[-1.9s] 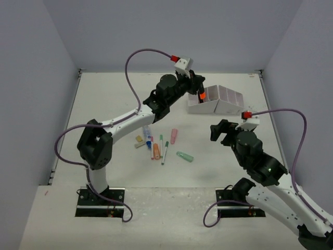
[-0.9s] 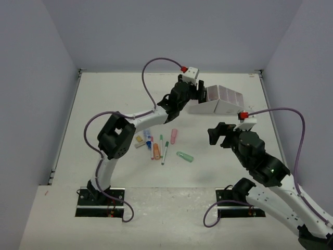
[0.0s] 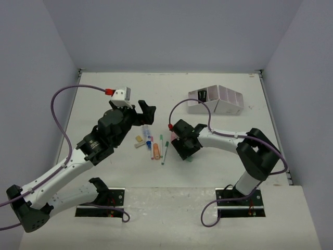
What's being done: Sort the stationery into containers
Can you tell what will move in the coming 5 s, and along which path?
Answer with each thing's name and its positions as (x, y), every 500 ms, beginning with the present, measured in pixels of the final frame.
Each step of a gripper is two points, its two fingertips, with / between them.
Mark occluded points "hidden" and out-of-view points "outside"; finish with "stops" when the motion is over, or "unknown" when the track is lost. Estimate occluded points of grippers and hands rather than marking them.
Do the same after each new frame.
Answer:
translucent green highlighter: (185, 156) (186, 154) (188, 139) (191, 139) hidden hidden (191, 101) stops
translucent pink highlighter: (174, 136) (174, 136) (174, 136) (174, 136) (174, 136) (174, 136) (174, 136) (174, 136) (175, 136) (182, 133) (193, 128)
robot's left gripper: (135, 105)/(155, 107) (147, 115)/(164, 117) (180, 124)/(190, 130) (196, 129)/(197, 130) (194, 84)/(196, 85) (191, 87)/(195, 88) (173, 83)/(187, 85) (132, 101)/(152, 100) (133, 110)/(152, 109) (152, 116)/(168, 118) (188, 122)/(196, 124)
robot's right gripper: (183, 158)/(191, 153) (186, 151)/(189, 149) (186, 139)/(189, 137) (190, 137)/(195, 134) (205, 130)/(224, 131) (207, 131)/(226, 133) (192, 135)/(210, 134) (167, 132)/(179, 132) (172, 137)/(178, 137) (184, 139)/(188, 139) (192, 133)/(196, 132)

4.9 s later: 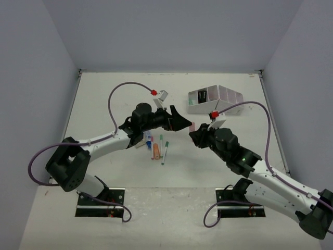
translucent pink highlighter: (192, 130) (196, 124) (198, 115) (192, 98) (194, 100) stops
robot's left gripper: (181, 121)/(191, 123) (200, 127)/(201, 127) (199, 96)/(200, 96) (192, 87)/(193, 87) (187, 87)/(198, 89) (149, 71)/(169, 69) (130, 124)/(149, 121) (143, 130)/(153, 128) (143, 128)/(150, 127) stops
robot's right gripper: (190, 133)/(194, 132) (195, 134)/(199, 134) (202, 131)/(221, 134) (215, 129)/(232, 136) (214, 130)/(231, 137) (193, 135)/(211, 137) (181, 135)/(200, 137) (188, 134)/(206, 136) stops

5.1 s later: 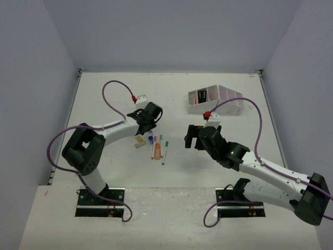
clear bottle with blue cap: (149, 132) (166, 125) (179, 123) (186, 126) (191, 128) (191, 131) (200, 123) (213, 108) (230, 84) (224, 94) (223, 97)
robot's left gripper: (144, 125)/(150, 123) (166, 112)/(171, 109) (173, 113)/(177, 110) (181, 117)/(185, 115) (185, 120)/(188, 118) (183, 121)/(192, 117) (167, 120)/(182, 123) (151, 123)/(168, 125) (142, 129)/(159, 131) (141, 130)/(158, 133) (140, 132)/(157, 134)
robot's right gripper: (185, 138)/(203, 137) (170, 137)/(179, 134) (177, 134)/(179, 134) (188, 138)/(191, 137) (194, 139)/(196, 138) (196, 138)/(199, 137) (193, 138)/(196, 137) (219, 108)/(222, 109) (232, 80)/(235, 81) (225, 88)/(228, 89) (222, 92)/(230, 94)

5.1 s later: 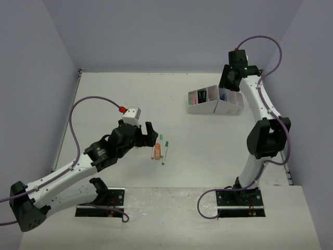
small yellow eraser: hidden hidden (139, 139) hidden hidden hidden hidden (196, 118) (210, 113) hidden hidden
robot's left gripper: (139, 132)/(157, 134) (131, 140)/(149, 138) (131, 135)/(141, 132) (136, 138)/(141, 136) (141, 133)/(144, 131) (168, 129)/(171, 129) (174, 129)/(177, 129) (171, 129)/(182, 125) (143, 118)/(159, 112) (125, 127)/(145, 125) (118, 130)/(138, 130)
robot's right gripper: (223, 88)/(231, 90) (202, 97)/(212, 97) (196, 123)/(204, 122) (198, 121)/(206, 120) (184, 131)/(191, 129) (167, 137)/(172, 136) (174, 134)/(177, 134) (180, 131)/(181, 131) (215, 114)/(216, 114) (239, 96)/(240, 96) (241, 94)/(242, 94)

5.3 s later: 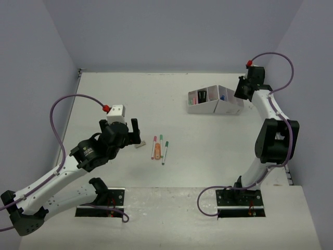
robot's left gripper: (118, 131)/(139, 131) (115, 131)/(135, 131) (106, 131)/(127, 129) (100, 130)/(121, 126) (102, 130)/(123, 127) (103, 130)/(124, 127) (113, 135)/(132, 129) (127, 147)/(144, 141) (134, 145)/(144, 141) (138, 139)/(146, 134) (155, 135)/(162, 129)
robot's right gripper: (236, 95)/(238, 96) (234, 96)/(235, 96) (232, 97)/(234, 97) (231, 99)/(233, 100) (231, 99)/(233, 100) (230, 98)/(233, 99) (227, 97)/(232, 98) (218, 102)/(226, 102) (215, 104)/(223, 104) (181, 129)/(186, 126) (156, 136)/(161, 134)

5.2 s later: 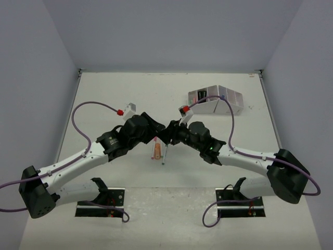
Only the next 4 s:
robot's left gripper: (158, 133)/(164, 127) (158, 133)/(171, 123) (128, 120)/(146, 114) (113, 128)/(135, 127) (113, 132)/(134, 132) (113, 132)/(134, 132) (112, 134)/(133, 130) (99, 133)/(120, 129) (102, 134)/(123, 131)
robot's right gripper: (156, 133)/(162, 132) (165, 127)/(166, 127) (227, 89)/(228, 90) (231, 98)/(232, 99) (230, 99)/(234, 100) (231, 98)/(236, 99) (182, 118)/(186, 117) (156, 150)/(160, 149) (156, 152)/(160, 151)

